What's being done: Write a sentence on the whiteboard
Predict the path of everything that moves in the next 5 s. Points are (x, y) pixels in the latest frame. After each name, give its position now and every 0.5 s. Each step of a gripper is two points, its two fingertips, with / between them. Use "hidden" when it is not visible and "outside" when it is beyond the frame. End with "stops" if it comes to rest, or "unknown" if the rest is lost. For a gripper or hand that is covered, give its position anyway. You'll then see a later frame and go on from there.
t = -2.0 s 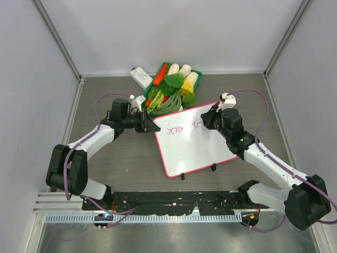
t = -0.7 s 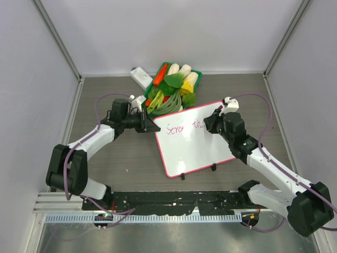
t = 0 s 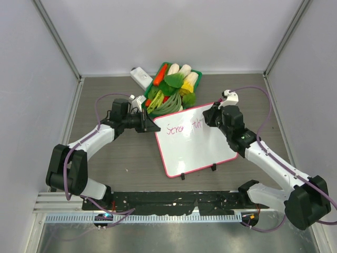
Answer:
robot's right gripper: (205, 112)/(207, 113) (206, 114)/(208, 114) (206, 115)/(208, 116) (206, 118)/(208, 118) (205, 116)/(208, 116) (207, 114)/(209, 114) (208, 112)/(210, 113) (209, 114)/(211, 114) (211, 112)/(213, 112) (211, 112)/(213, 113) (211, 118)/(214, 118)

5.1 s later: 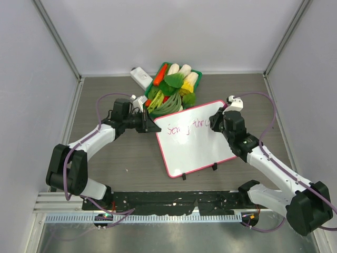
magenta marker: (219, 114) (218, 110) (220, 108) (221, 108) (221, 111) (221, 112) (221, 108) (222, 110) (223, 111) (225, 106) (224, 106)
robot's right gripper: (212, 118)/(214, 118) (211, 112)/(213, 113) (212, 110)/(215, 111) (213, 111)/(215, 112) (213, 115)/(215, 115) (214, 116)/(216, 116) (214, 112)/(216, 112) (214, 114)/(217, 115) (215, 116)/(218, 116) (218, 110)/(220, 110) (217, 111)/(220, 111)

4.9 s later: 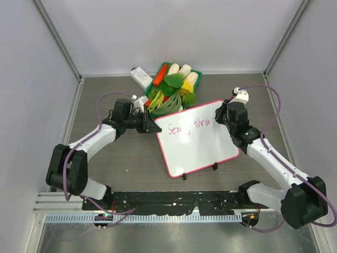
magenta marker: (224, 106) (224, 109) (224, 107) (224, 107) (225, 111) (224, 114) (224, 109) (228, 101) (227, 101) (228, 106) (229, 110)
robot's right gripper: (218, 111)/(220, 111) (217, 113)/(219, 114) (218, 113)/(220, 114) (218, 111)/(220, 112) (219, 116)/(221, 116) (217, 119)/(219, 120) (215, 113)/(217, 114) (221, 104)/(223, 105) (220, 104)/(222, 105) (221, 110)/(223, 110) (221, 115)/(224, 115)

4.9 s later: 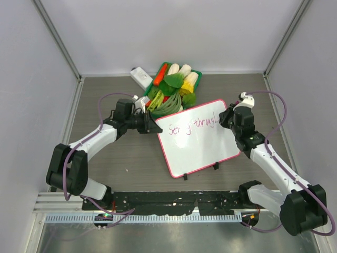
magenta marker: (229, 111) (228, 107) (229, 106) (230, 109) (231, 111) (232, 110) (226, 112) (215, 116) (208, 117) (204, 118) (192, 122)
robot's left gripper: (160, 131)/(161, 131) (160, 131)/(162, 131) (160, 131)/(162, 131) (160, 131)/(162, 131) (160, 131)/(162, 131) (160, 131)/(162, 131) (159, 129)/(163, 130) (152, 131)/(161, 131) (160, 141)/(165, 139) (166, 134)/(166, 134) (161, 136)/(161, 136)
robot's right gripper: (221, 115)/(224, 115) (221, 111)/(223, 112) (222, 110)/(224, 111) (223, 113)/(225, 113) (224, 115)/(226, 116) (223, 109)/(226, 110) (217, 115)/(219, 115) (205, 121)/(207, 121) (198, 122)/(200, 122) (196, 123)/(198, 123) (183, 128)/(185, 127)

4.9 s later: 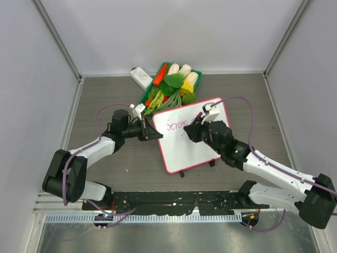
magenta marker: (193, 122) (181, 126) (179, 128) (180, 129) (183, 127) (180, 125) (179, 126) (180, 128) (182, 130) (183, 129) (183, 127)
robot's right gripper: (185, 127)/(187, 127) (173, 131)/(175, 130) (171, 133)/(174, 133) (174, 132)/(176, 132) (176, 131)/(179, 131) (173, 129)/(175, 128) (173, 131)/(175, 130) (174, 135)/(177, 134) (175, 136)/(178, 135) (178, 135)/(180, 134) (177, 126)/(179, 126)

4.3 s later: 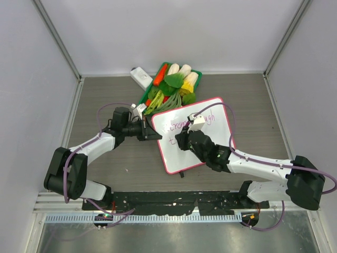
magenta marker: (183, 130) (183, 128) (184, 126) (185, 125) (186, 129) (186, 128) (186, 124) (188, 126) (190, 128) stops
robot's right gripper: (177, 135)/(179, 135) (177, 127)/(179, 126) (178, 126)/(180, 126) (179, 129)/(181, 129) (180, 134)/(182, 134) (179, 133)/(181, 133) (180, 129)/(182, 129) (182, 130)/(184, 130) (184, 133)/(186, 133) (185, 132)/(187, 132) (184, 131)/(186, 130)

